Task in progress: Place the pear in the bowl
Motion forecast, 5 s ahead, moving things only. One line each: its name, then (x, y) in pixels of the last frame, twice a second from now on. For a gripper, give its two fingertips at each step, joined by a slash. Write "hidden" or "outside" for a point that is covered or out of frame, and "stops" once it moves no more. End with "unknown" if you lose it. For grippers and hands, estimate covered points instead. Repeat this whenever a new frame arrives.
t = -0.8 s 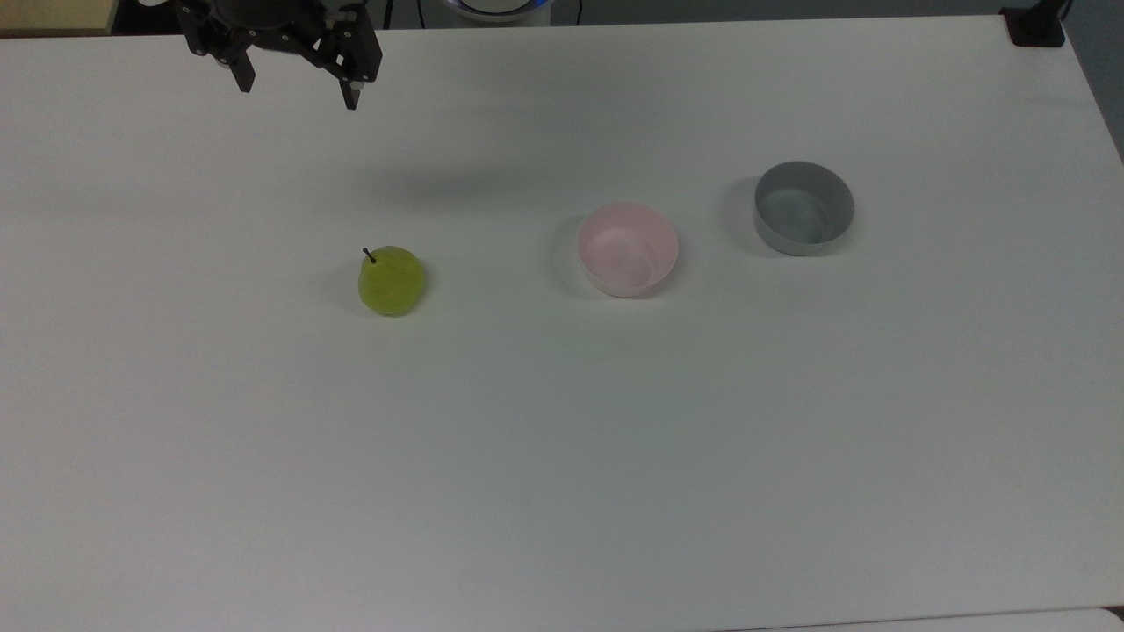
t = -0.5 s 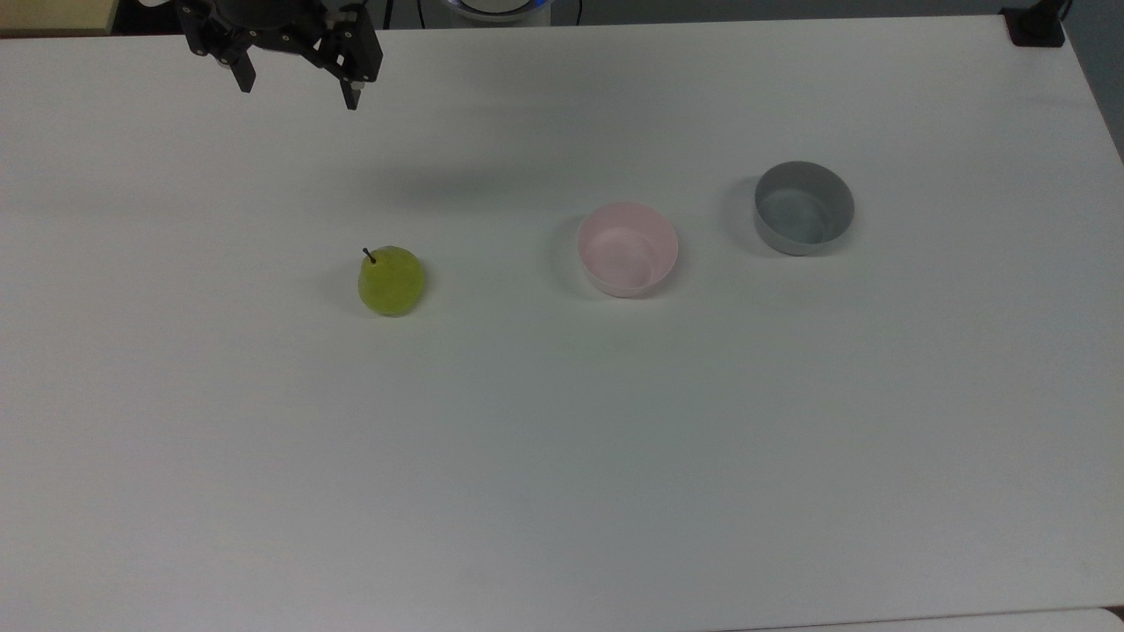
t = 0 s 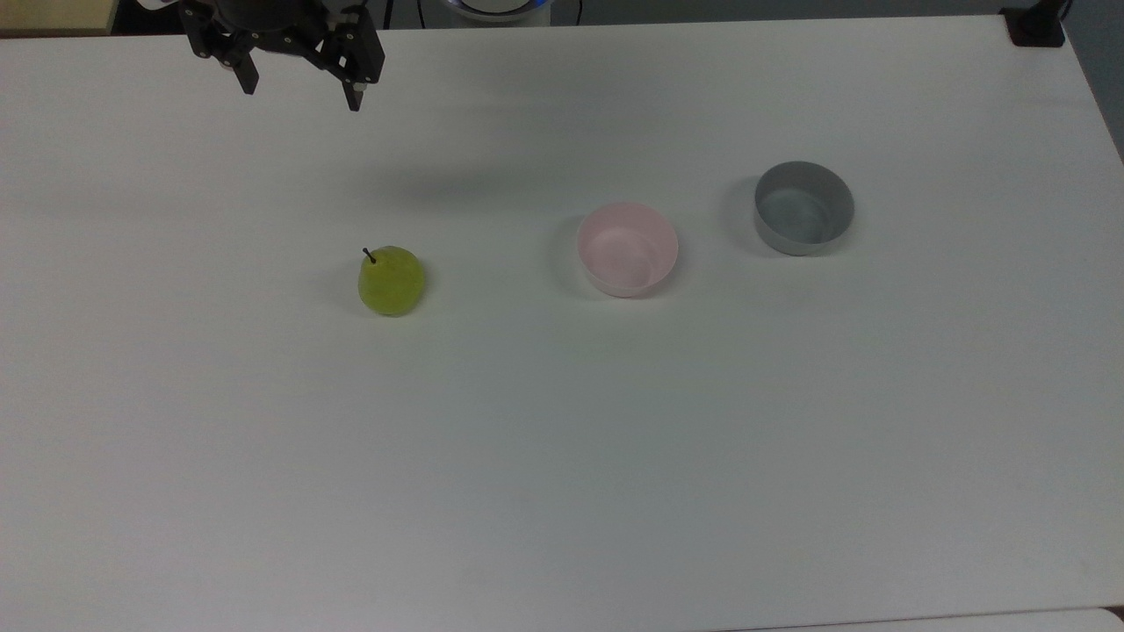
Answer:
green pear: (392, 281) (392, 281) (392, 281) (392, 281) (392, 281) (385, 284) (379, 286) (361, 258) (395, 238) (528, 230) (614, 236)
gripper: (259, 85)/(353, 101) (268, 104)/(360, 118) (320, 211)/(405, 211) (350, 244)/(429, 240) (351, 251)/(427, 246) (345, 257)/(415, 251) (352, 264)/(403, 256) (330, 242)/(386, 236) (338, 216)/(396, 209) (505, 215)/(560, 203) (608, 216)/(658, 203)

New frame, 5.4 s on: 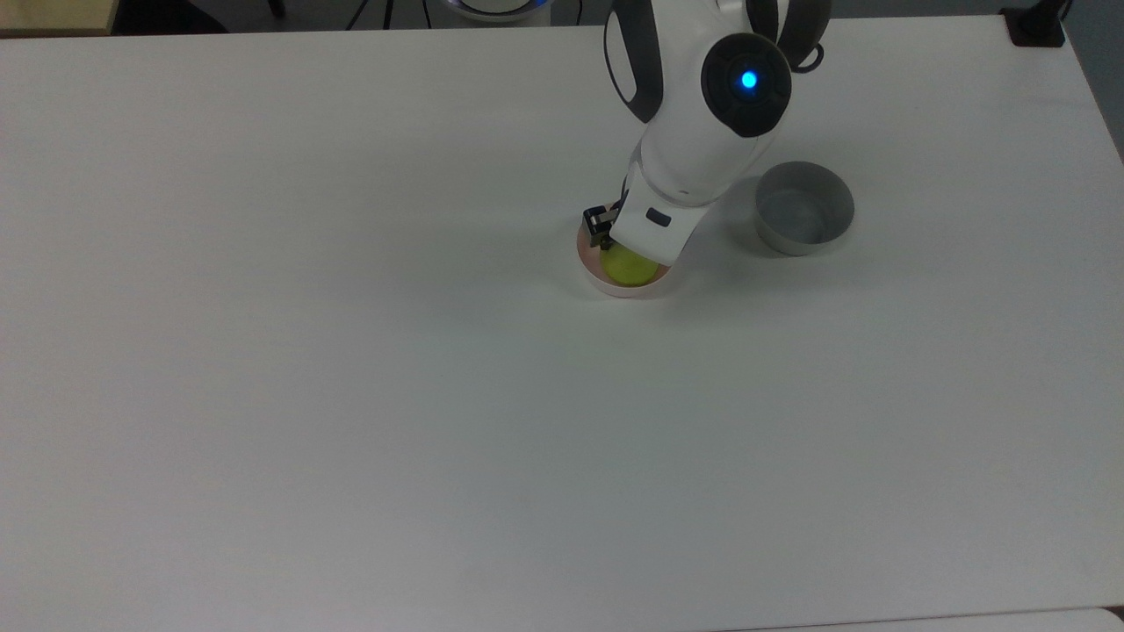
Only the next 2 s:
gripper: (607, 237)/(654, 224) (601, 244)/(668, 225) (581, 231)/(655, 216) (415, 207)/(502, 208) (281, 173)/(369, 187)

